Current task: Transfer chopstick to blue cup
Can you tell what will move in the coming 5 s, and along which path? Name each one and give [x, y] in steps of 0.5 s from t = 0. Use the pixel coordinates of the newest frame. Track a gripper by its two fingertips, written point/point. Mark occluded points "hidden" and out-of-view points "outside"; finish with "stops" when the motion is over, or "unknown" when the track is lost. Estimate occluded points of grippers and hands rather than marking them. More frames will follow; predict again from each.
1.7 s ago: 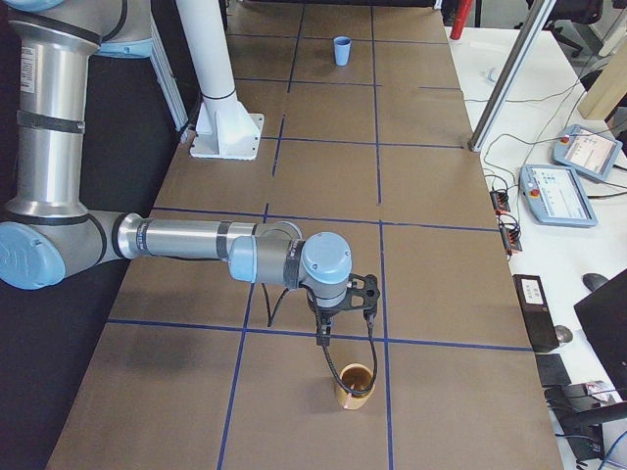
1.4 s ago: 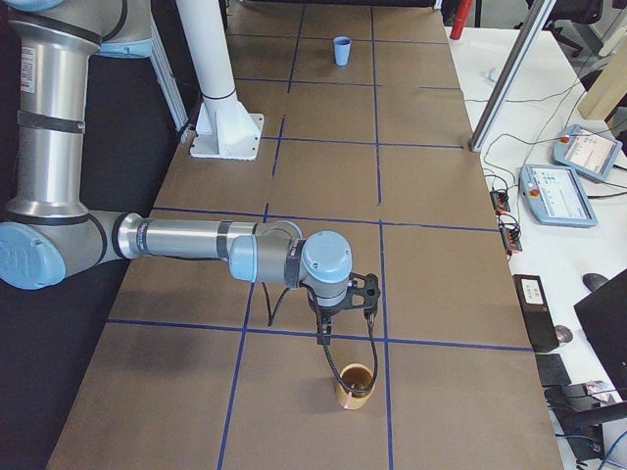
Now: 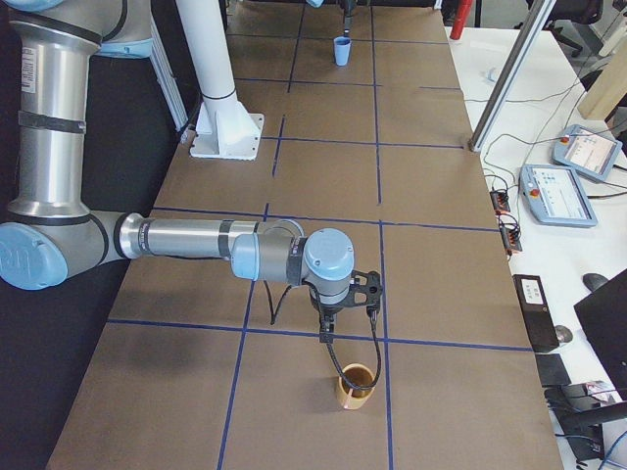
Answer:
blue cup: [342, 51] [342, 51] [342, 51] [346, 42] [350, 37] [344, 76] [340, 102] [339, 113] [338, 125] stops
robot's left gripper: [346, 28]/[346, 36] [343, 34]/[342, 43] [342, 39]/[342, 46] [342, 39]/[342, 39] [349, 25]/[349, 25] [338, 60]/[339, 61] [339, 104]/[339, 104] [336, 117]/[336, 117] [336, 118]/[337, 119] [336, 109]/[340, 118] [342, 86]/[348, 94]
robot's right gripper: [330, 297]/[327, 333] [329, 298]/[327, 334] [329, 298]/[327, 334] [329, 297]/[327, 334] [330, 296]/[328, 332] [334, 290]/[333, 326] [335, 290]/[333, 325] [335, 290]/[333, 325] [335, 289]/[334, 325] [335, 289]/[334, 325] [344, 284]/[344, 319]

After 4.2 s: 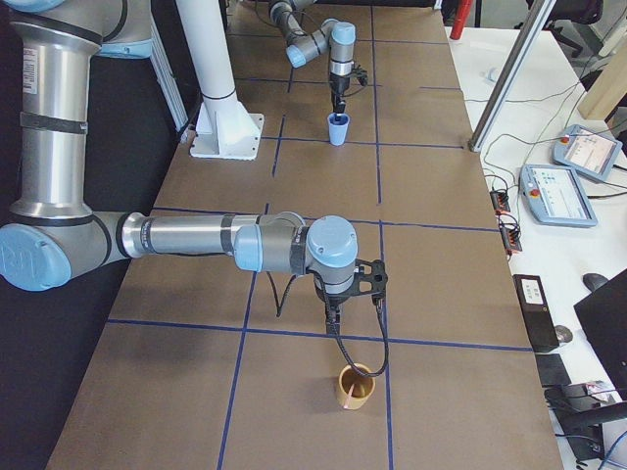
robot's left gripper: [336, 116]/[337, 120] [338, 103]/[342, 113] [343, 78]/[349, 86] [345, 55]/[348, 64] [351, 35]/[353, 44] [355, 25]/[356, 35] [355, 24]/[355, 34] [353, 22]/[353, 31] stops
robot's right gripper: [335, 289]/[334, 325] [337, 288]/[336, 324] [341, 287]/[340, 323] [347, 296]/[350, 332] [358, 320]/[366, 358] [349, 347]/[361, 386] [344, 364]/[358, 403] [336, 370]/[349, 409] [336, 379]/[343, 404] [338, 386]/[342, 397] [339, 389]/[341, 397]

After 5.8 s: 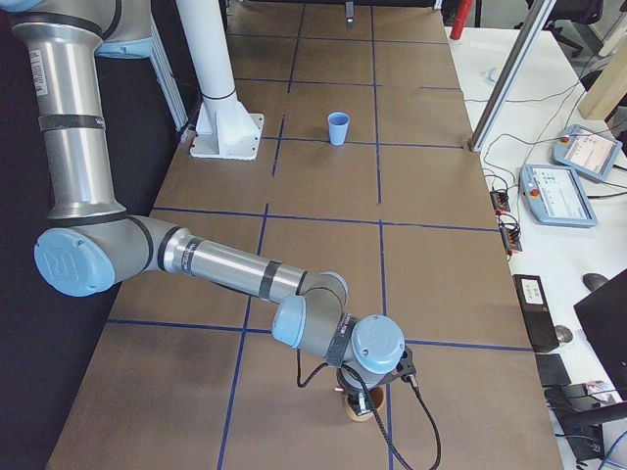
pink chopstick: [352, 392] [346, 393] [342, 376] [347, 316] [362, 227] [376, 140] [356, 116] [336, 92] [331, 92] [330, 99] [329, 104]
robot's left gripper: [349, 19]/[350, 27] [349, 17]/[349, 26] [347, 17]/[347, 24] [346, 17]/[347, 25] [345, 17]/[346, 26] [348, 6]/[347, 16] outside/[354, 0] outside outside stops
robot's right gripper: [345, 387]/[346, 391] [339, 392]/[340, 396] [332, 377]/[333, 381] [337, 303]/[338, 307] [359, 204]/[360, 207] [368, 130]/[368, 132] [349, 90]/[348, 92] [327, 73]/[326, 75] [322, 74]/[322, 75] [323, 84]/[322, 85] [324, 86]/[322, 90]

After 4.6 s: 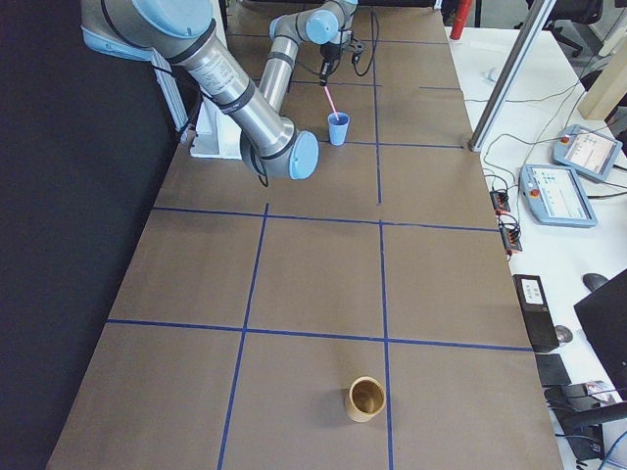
pink chopstick: [330, 100] [329, 105] [328, 110] [327, 115] stops
robot's right gripper: [323, 85]/[322, 86] [325, 85]/[322, 91] [340, 86]/[334, 101] [354, 124]/[352, 141] [375, 174]/[380, 196] [381, 219]/[388, 247] [381, 264]/[387, 299] [361, 303]/[366, 341] [354, 307]/[352, 344] [353, 310]/[350, 347] [351, 311]/[348, 348]

